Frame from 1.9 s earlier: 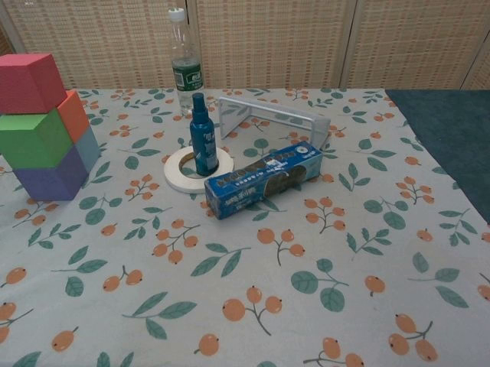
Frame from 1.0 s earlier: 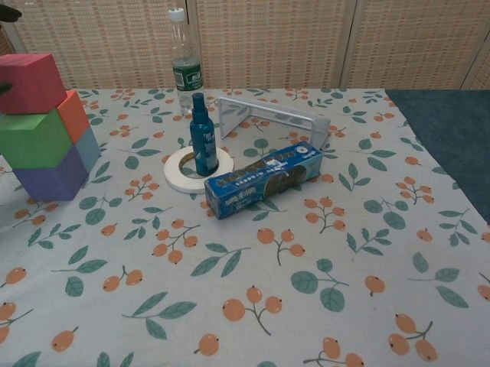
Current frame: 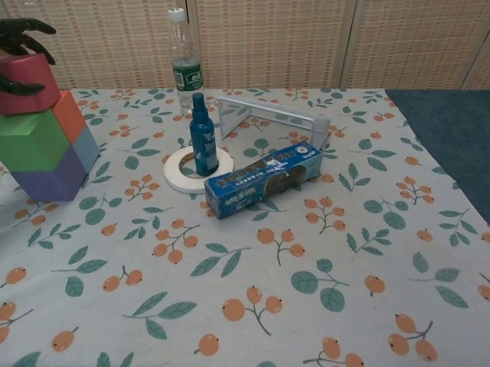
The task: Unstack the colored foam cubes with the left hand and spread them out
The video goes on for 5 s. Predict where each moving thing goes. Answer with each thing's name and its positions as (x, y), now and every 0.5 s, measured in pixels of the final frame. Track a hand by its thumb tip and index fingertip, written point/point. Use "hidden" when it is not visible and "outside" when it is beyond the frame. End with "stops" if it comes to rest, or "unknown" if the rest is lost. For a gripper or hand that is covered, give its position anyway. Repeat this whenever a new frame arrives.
red foam cube: (22, 85) (38, 71) (104, 146) (161, 215) (173, 229) stops
left robot hand: (44, 88)/(56, 32) (60, 79)/(78, 37) (126, 163)/(155, 99) (176, 230)/(211, 152) (133, 188)/(161, 108) (55, 159)/(75, 81) (29, 161)/(46, 90) (32, 160)/(48, 91) (33, 157)/(46, 89) (33, 153)/(43, 90) (26, 147)/(35, 96)

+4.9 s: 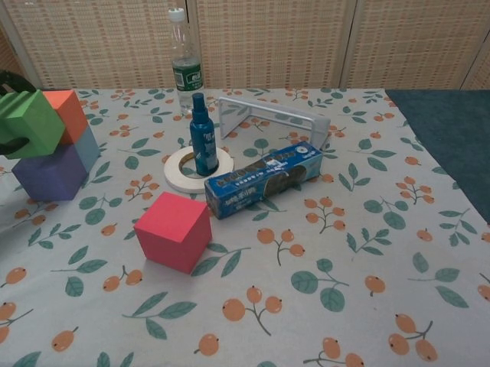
green foam cube: (25, 125) (23, 158) (42, 258) (51, 269) stops
orange foam cube: (53, 117) (53, 117) (53, 117) (53, 117) (53, 117) (53, 117) (53, 117) (78, 106) (121, 99) (156, 130) (156, 131)
left robot hand: (29, 140)/(36, 91) (13, 176)/(31, 118) (29, 281)/(67, 206) (11, 233)/(45, 140) (12, 155)/(32, 81) (34, 126)/(51, 69) (54, 129)/(71, 78) (86, 118)/(97, 67) (128, 110)/(138, 61) (158, 138)/(173, 91) (153, 135)/(171, 80)

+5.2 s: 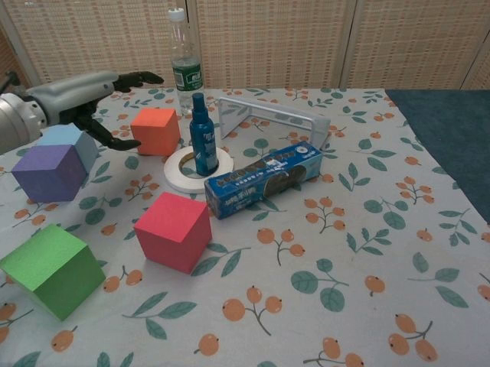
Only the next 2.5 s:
purple foam cube: (50, 174) (50, 174) (50, 174) (50, 174) (96, 167) (130, 164)
light blue foam cube: (68, 150) (68, 150) (68, 150) (68, 150) (78, 151) (79, 151)
left robot hand: (141, 143)/(163, 82) (38, 170)/(67, 96) (0, 203)/(8, 135) (4, 207)/(29, 142) (68, 198)/(97, 128) (109, 187)/(139, 120)

